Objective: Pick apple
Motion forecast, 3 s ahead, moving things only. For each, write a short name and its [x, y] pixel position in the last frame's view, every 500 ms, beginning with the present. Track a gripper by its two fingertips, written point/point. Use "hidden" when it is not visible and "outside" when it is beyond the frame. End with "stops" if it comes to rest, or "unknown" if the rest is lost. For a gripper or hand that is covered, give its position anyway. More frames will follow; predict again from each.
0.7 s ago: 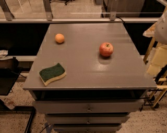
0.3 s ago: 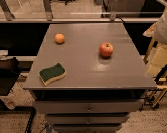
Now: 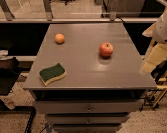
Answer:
robot gripper with yellow padded fingers: [142, 73]/[143, 34] [132, 66]/[140, 35] [123, 61]/[134, 34] [115, 57]/[126, 34] [109, 56]/[119, 34] [106, 57]/[114, 38] [102, 58]/[108, 41]

